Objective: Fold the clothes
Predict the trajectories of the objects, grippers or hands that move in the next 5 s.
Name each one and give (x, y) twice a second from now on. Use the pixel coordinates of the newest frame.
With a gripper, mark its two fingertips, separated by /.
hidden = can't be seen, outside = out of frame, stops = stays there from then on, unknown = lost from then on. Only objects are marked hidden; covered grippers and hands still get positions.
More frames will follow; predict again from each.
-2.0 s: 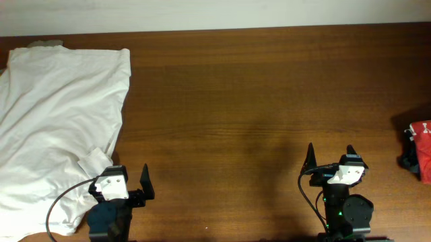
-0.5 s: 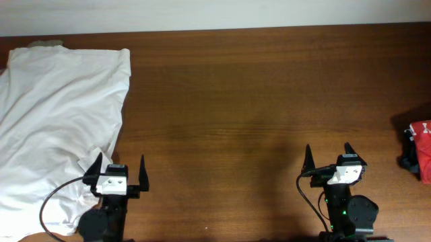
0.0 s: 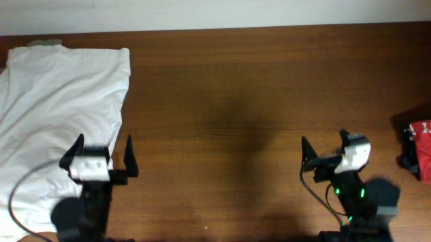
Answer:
white t-shirt: (57, 136) (57, 136) (57, 136) (94, 132) (137, 126) (133, 133) (125, 137) (141, 134) (189, 129) (206, 117) (181, 103)
robot's left gripper: (84, 136)/(128, 136) (96, 127)/(130, 121) (118, 132)/(119, 132) (233, 106)/(239, 108) (97, 117)/(97, 117) (62, 146)/(62, 145) (90, 108)/(112, 101) (95, 107)/(119, 100) (146, 128)/(164, 128) (123, 75)/(123, 75) (126, 76)/(153, 79)
robot's right gripper: (304, 137)/(341, 130) (285, 117)/(311, 120) (288, 123)/(305, 126) (289, 121)/(304, 123) (287, 117)/(306, 120) (287, 117)/(306, 119) (201, 125)/(214, 125) (286, 80)/(286, 80) (319, 94)/(331, 102) (320, 93)/(331, 101) (255, 95)/(266, 99)

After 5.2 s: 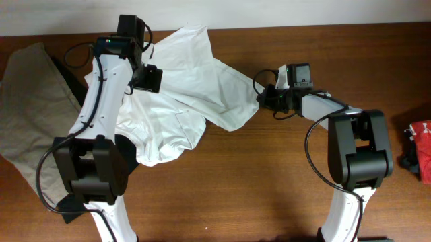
white t-shirt: (172, 97) (233, 104) (243, 113) (235, 116) (230, 119) (230, 124) (236, 129) (238, 130) (238, 130) (239, 128) (239, 125)
robot's left gripper: (127, 81)/(155, 86) (151, 111)/(176, 116) (168, 165)/(168, 165) (147, 150)/(164, 150) (192, 178)/(192, 178) (177, 207)/(177, 207) (173, 201)/(186, 204) (155, 156)/(177, 156) (189, 184)/(208, 187) (190, 164)/(190, 164) (185, 139)/(203, 146)
robot's right gripper: (258, 97)/(258, 98) (357, 88)/(357, 88) (362, 110)/(362, 110) (354, 132)/(370, 142) (354, 132)/(370, 143) (340, 149)/(355, 158) (345, 183)/(345, 183) (321, 144)/(336, 155) (317, 149)/(331, 160) (321, 151)/(336, 162) (324, 154)/(339, 165)

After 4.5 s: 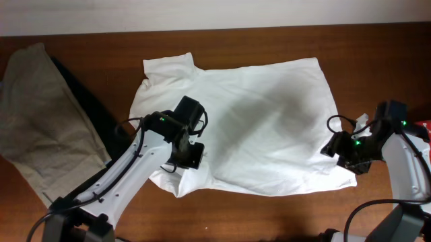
white t-shirt: (239, 128) (240, 125) (240, 123) (239, 122) (238, 121) (238, 121) (238, 121) (239, 122) (240, 122) (238, 119) (244, 114)
robot's left gripper: (189, 162)/(189, 162) (183, 142)/(201, 149) (199, 163)/(212, 174) (186, 149)/(191, 155) (194, 143)/(208, 155) (208, 152)/(216, 159) (186, 127)/(186, 127) (159, 153)/(162, 155) (137, 127)/(156, 125) (153, 101)/(153, 101) (135, 86)/(153, 84)
robot's right gripper: (322, 151)/(337, 162) (323, 154)/(340, 165) (323, 154)/(340, 165) (323, 154)/(339, 166) (336, 174)/(351, 188) (337, 191)/(344, 200) (337, 191)/(344, 199) (337, 191)/(344, 199) (361, 158)/(368, 174) (339, 145)/(348, 157) (331, 146)/(331, 146)

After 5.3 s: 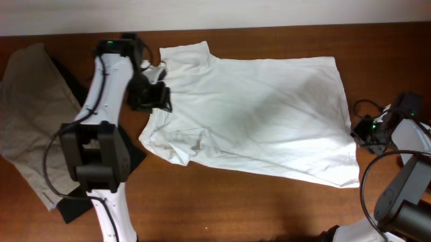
robot's left gripper: (153, 112)/(171, 110) (166, 140)/(177, 141) (198, 90)/(201, 93) (182, 131)/(190, 138) (174, 120)/(180, 125) (179, 127)/(181, 129) (162, 118)/(170, 123) (146, 136)/(146, 136) (159, 106)/(182, 116) (187, 85)/(203, 96) (200, 94)/(200, 94)
robot's right gripper: (351, 134)/(359, 141) (356, 118)/(369, 130) (356, 118)/(370, 129) (356, 117)/(370, 130) (356, 118)/(371, 131) (355, 119)/(370, 132) (345, 160)/(360, 174) (346, 178)/(346, 179) (344, 178)/(352, 185) (346, 162)/(356, 172) (345, 162)/(356, 172)

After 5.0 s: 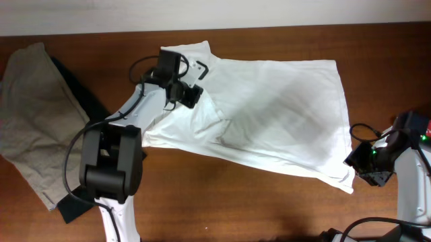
white t-shirt: (249, 113) (248, 108) (247, 106) (247, 104) (246, 104) (248, 107) (248, 108) (248, 108) (247, 107) (245, 101) (245, 104)
robot's left gripper: (200, 94)/(200, 94) (171, 75)/(171, 75) (169, 74)/(169, 74) (166, 74)/(166, 74) (156, 92)/(156, 92) (157, 98)/(157, 98) (158, 94)/(158, 94) (158, 93)/(158, 93) (159, 93)/(159, 93) (143, 93)/(143, 93) (158, 95)/(158, 95)
robot's right gripper: (345, 162)/(356, 172) (329, 184)/(338, 194) (332, 172)/(333, 172) (331, 170)/(333, 173) (357, 156)/(357, 157) (338, 160)/(346, 166) (343, 161)/(353, 170) (336, 165)/(347, 175) (336, 167)/(336, 168) (350, 150)/(350, 150) (343, 117)/(343, 117)

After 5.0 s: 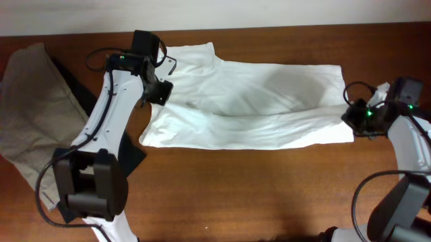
white t-shirt: (245, 104) (245, 104) (243, 108) (240, 117) stops
robot's left gripper: (158, 95)/(158, 95) (135, 111)/(160, 119) (143, 136)/(143, 136) (136, 115)/(155, 116) (158, 113)/(174, 118) (157, 97)/(169, 102) (164, 106)/(164, 106) (189, 71)/(193, 74) (153, 52)/(177, 61) (167, 58)/(186, 64) (172, 51)/(185, 55)
robot's right gripper: (343, 117)/(343, 117) (339, 138)/(353, 149) (345, 154)/(345, 154) (331, 129)/(343, 137) (335, 133)/(336, 133) (327, 138)/(346, 150) (328, 140)/(346, 153) (329, 139)/(347, 152) (353, 95)/(371, 109) (345, 96)/(364, 109) (346, 100)/(365, 113)

